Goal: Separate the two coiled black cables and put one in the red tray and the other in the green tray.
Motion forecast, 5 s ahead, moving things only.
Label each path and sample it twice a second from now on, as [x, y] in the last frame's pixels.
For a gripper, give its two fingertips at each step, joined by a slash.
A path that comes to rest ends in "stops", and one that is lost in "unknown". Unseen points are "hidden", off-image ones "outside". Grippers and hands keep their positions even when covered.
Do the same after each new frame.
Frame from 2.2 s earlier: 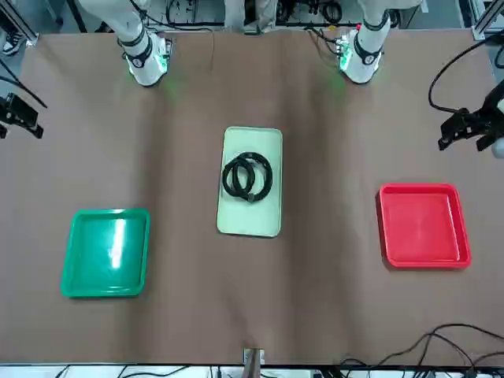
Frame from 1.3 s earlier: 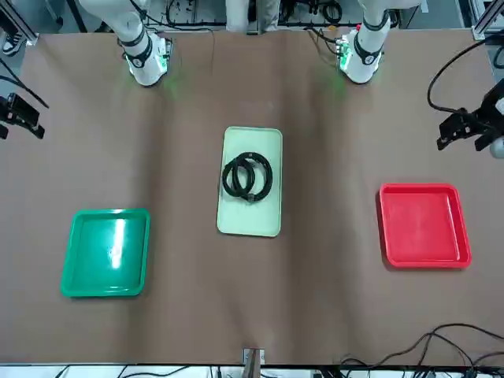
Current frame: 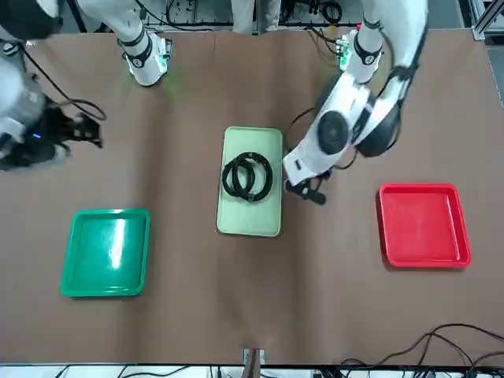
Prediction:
large black cable coil with grey ties: [252, 176] [252, 176] [252, 176] [252, 176] [250, 180] [250, 183] [247, 172] [235, 154] [229, 146] [227, 144] [225, 142]
small black cable coil: [239, 177] [239, 177] [239, 177] [239, 177] [237, 183] [240, 187] [235, 178] [221, 160] [215, 153] [213, 151] [212, 149]
left gripper: [102, 146]/[99, 139] [148, 143]/[145, 139] [169, 140]/[165, 135] [157, 154]/[164, 139] [169, 152]/[172, 141] [180, 156]/[183, 146] [180, 156]/[184, 146] [189, 161]/[189, 149] [196, 156]/[195, 148] stops
right gripper: [287, 187]/[303, 191] [251, 187]/[265, 194] [249, 184]/[260, 192] [251, 186]/[257, 191] [250, 185]/[256, 190] [248, 177]/[253, 182] [249, 163]/[253, 168] [248, 142]/[252, 148] [244, 135]/[247, 140] [242, 133]/[246, 138] [241, 131]/[244, 137]

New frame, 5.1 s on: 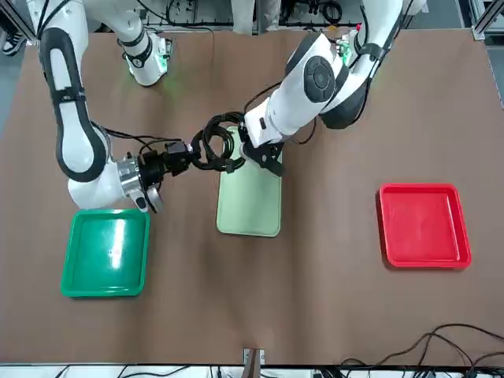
large black cable coil with grey ties: [225, 142] [222, 139] [239, 148] [301, 179] [357, 201] [404, 211] [428, 218] [416, 221] stops
small black cable coil: [212, 149] [204, 147] [146, 172] [120, 198] [104, 217] [104, 226] [107, 234] [115, 237] [126, 235] stops
left gripper: [199, 156]/[198, 149] [194, 155]/[193, 150] [160, 167]/[157, 161] [128, 189]/[125, 183] [108, 206]/[106, 200] [107, 215]/[105, 210] [109, 223]/[107, 218] [117, 228]/[114, 222] [105, 240]/[115, 223] [100, 245]/[115, 226] [67, 241]/[90, 227]
right gripper: [241, 131]/[244, 136] [238, 129]/[241, 135] [254, 139]/[257, 145] [318, 171]/[320, 177] [376, 193]/[377, 200] [425, 202]/[425, 209] [455, 209]/[453, 217] [455, 211]/[451, 225] [464, 215]/[488, 222] [448, 186]/[483, 186] [435, 151]/[471, 151]

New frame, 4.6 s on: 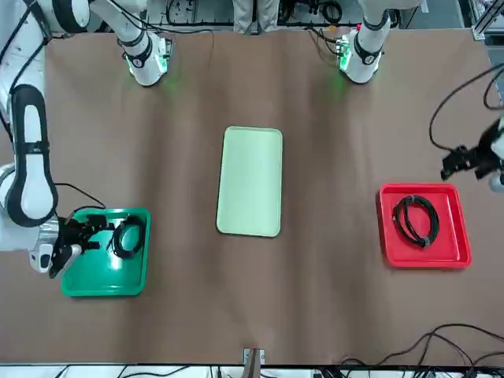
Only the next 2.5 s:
left gripper: [100, 246]/[114, 227] [58, 239]/[84, 228] [40, 192]/[32, 188] [31, 160]/[2, 159] [38, 150]/[6, 148] [44, 142]/[9, 139]
right gripper: [443, 179]/[480, 178] [432, 144]/[469, 144] stops

